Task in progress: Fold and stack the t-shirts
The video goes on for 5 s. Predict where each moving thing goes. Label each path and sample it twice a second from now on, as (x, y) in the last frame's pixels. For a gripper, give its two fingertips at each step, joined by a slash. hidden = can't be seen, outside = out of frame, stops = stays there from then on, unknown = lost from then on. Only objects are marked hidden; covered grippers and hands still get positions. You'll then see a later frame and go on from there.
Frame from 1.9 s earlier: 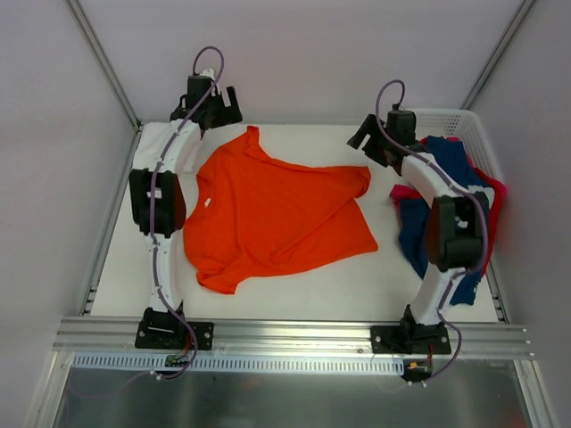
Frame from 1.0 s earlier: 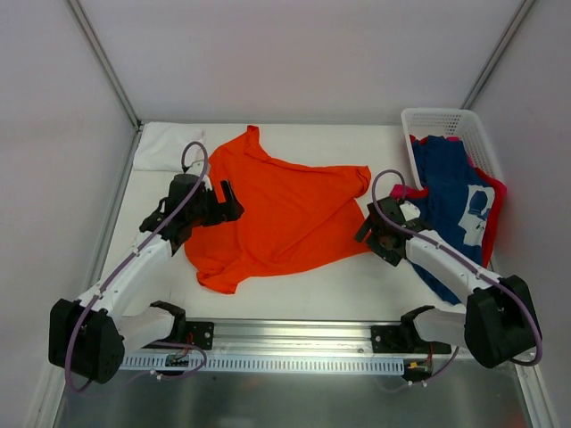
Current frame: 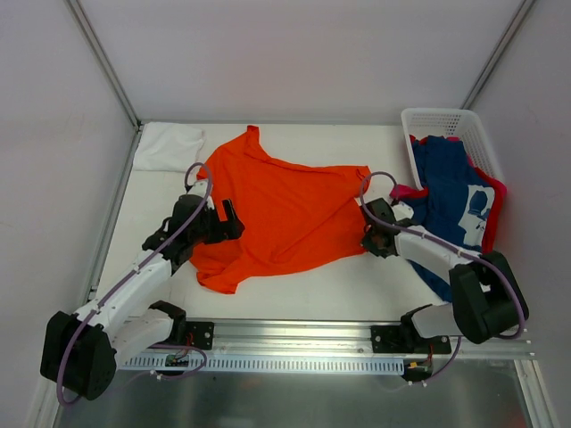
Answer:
orange t-shirt: (270, 213) (281, 215) (288, 217) stops
robot's left gripper: (216, 230)/(243, 226) (221, 231)/(248, 227) (222, 231)/(249, 228) (218, 224)/(246, 221) (204, 219)/(232, 214) (193, 211)/(220, 205) (215, 223)/(241, 214) (192, 288)/(214, 268) (192, 296)/(213, 277) (212, 286)/(225, 274) (219, 286)/(222, 284)
robot's right gripper: (369, 246)/(369, 246) (397, 253)/(397, 253) (383, 264)/(410, 283) (384, 262)/(410, 281) (391, 261)/(418, 281) (395, 262)/(422, 282) (389, 260)/(416, 279) (385, 265)/(413, 283) (384, 263)/(411, 281) stops

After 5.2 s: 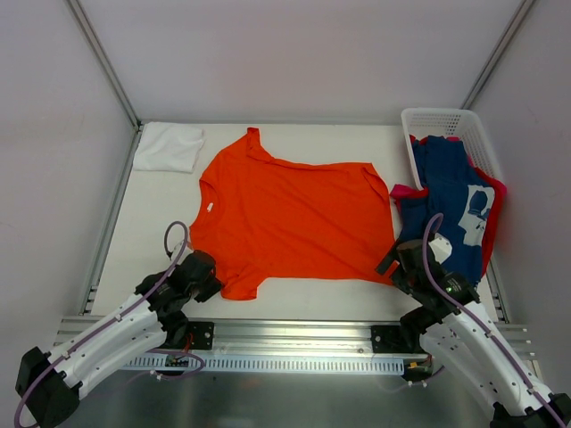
orange t-shirt: (287, 218) (288, 218) (287, 220) (287, 220) (287, 220) (282, 226) (278, 230) stops
robot's left gripper: (220, 286)/(222, 285) (217, 276)/(225, 271) (198, 290)/(225, 274) (215, 260)/(232, 253) (219, 257)/(230, 253) (189, 275)/(212, 254) (188, 249)/(214, 232) (211, 206)/(240, 196) (212, 203)/(240, 195) (204, 205)/(233, 197) (204, 205)/(233, 196)
robot's right gripper: (380, 266)/(407, 284) (380, 265)/(407, 283) (379, 265)/(405, 283) (368, 263)/(395, 279) (367, 261)/(394, 277) (369, 261)/(396, 276) (363, 256)/(390, 269) (355, 186)/(355, 186) (336, 176)/(336, 176) (386, 167)/(386, 167) (349, 162)/(349, 162)

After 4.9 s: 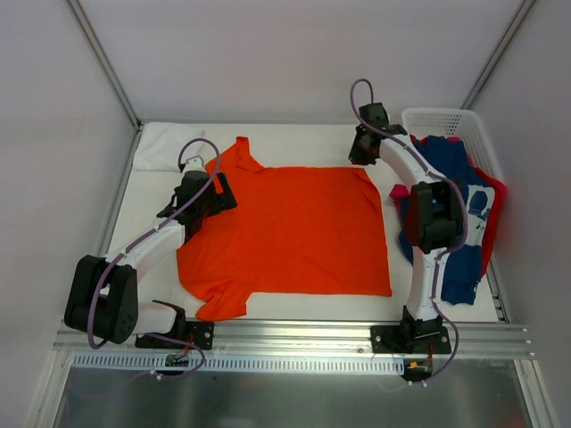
orange t-shirt: (278, 230) (279, 230) (280, 229) (280, 229) (280, 229) (280, 228) (279, 220) (279, 208) stops
robot's left gripper: (204, 205)/(233, 196) (204, 206)/(233, 197) (204, 207)/(233, 198) (205, 206)/(233, 198) (217, 183)/(243, 175) (237, 186)/(238, 186) (236, 172)/(237, 172) (236, 161)/(241, 159) (223, 138)/(246, 125) (196, 202)/(222, 187) (202, 277)/(227, 260)
robot's right gripper: (356, 162)/(356, 162) (361, 177)/(361, 177) (382, 180)/(384, 181) (398, 131)/(426, 145) (356, 164)/(356, 164) (343, 188)/(343, 188) (348, 175)/(348, 175) (346, 162)/(346, 162) (321, 135)/(339, 146) (343, 166)/(369, 173) (354, 236)/(381, 245)

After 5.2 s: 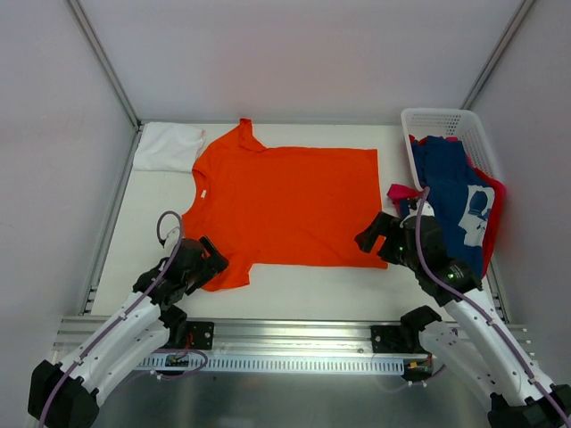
orange t-shirt: (279, 205) (279, 205) (279, 205) (279, 205) (279, 205) (280, 205) (283, 204) (284, 200) (285, 193) (285, 188) (285, 185)
robot's left gripper: (202, 279)/(226, 261) (207, 284)/(222, 273) (212, 283)/(213, 282) (212, 282)/(213, 281) (214, 279)/(214, 278) (214, 277)/(215, 276) (219, 251)/(220, 251) (216, 235)/(217, 234) (222, 205)/(223, 204) (223, 202)/(224, 201) (224, 172)/(225, 171)
robot's right gripper: (357, 237)/(384, 246) (356, 244)/(384, 254) (355, 246)/(383, 256) (378, 264)/(403, 283) (371, 250)/(388, 265) (378, 262)/(378, 262) (386, 256)/(386, 256) (383, 234)/(383, 234) (379, 217)/(379, 217) (383, 210)/(383, 210) (380, 201)/(380, 201)

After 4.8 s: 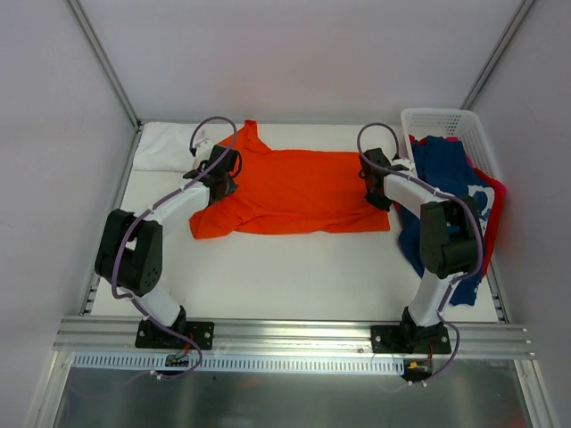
robot's left gripper: (224, 189)/(225, 188) (223, 173)/(224, 172) (212, 158)/(240, 150) (201, 152)/(233, 143) (188, 204)/(220, 194) (187, 207)/(219, 197) (186, 209)/(217, 199) (186, 213)/(217, 203) (186, 214)/(217, 204) (184, 217)/(215, 207) (184, 219)/(216, 210)
robot's right gripper: (382, 206)/(382, 206) (367, 196)/(391, 209) (368, 195)/(392, 208) (367, 172)/(387, 184) (366, 203)/(366, 203) (369, 196)/(369, 196) (371, 180)/(371, 180) (372, 215)/(372, 215) (369, 214)/(369, 214) (377, 196)/(377, 196) (365, 147)/(389, 162)

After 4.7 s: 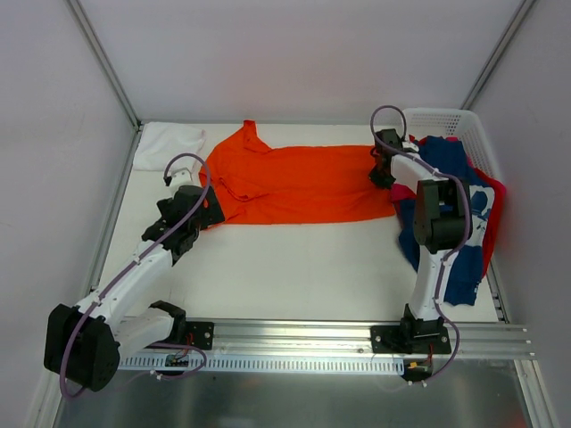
robot's left gripper: (184, 218)/(216, 209) (189, 213)/(220, 203) (221, 191)/(238, 184) (230, 182)/(243, 176) (217, 177)/(231, 170) (218, 188)/(232, 182) (223, 181)/(234, 176) (230, 176)/(231, 175) (228, 166)/(240, 161) (219, 136)/(242, 123) (229, 130)/(250, 116)
robot's right gripper: (379, 186)/(379, 186) (351, 146)/(378, 160) (339, 242)/(368, 249) (347, 233)/(378, 239) (343, 236)/(374, 240) (344, 241)/(375, 245) (345, 241)/(376, 246) (348, 240)/(378, 244) (347, 242)/(378, 246) (343, 245)/(373, 248) (340, 249)/(369, 252)

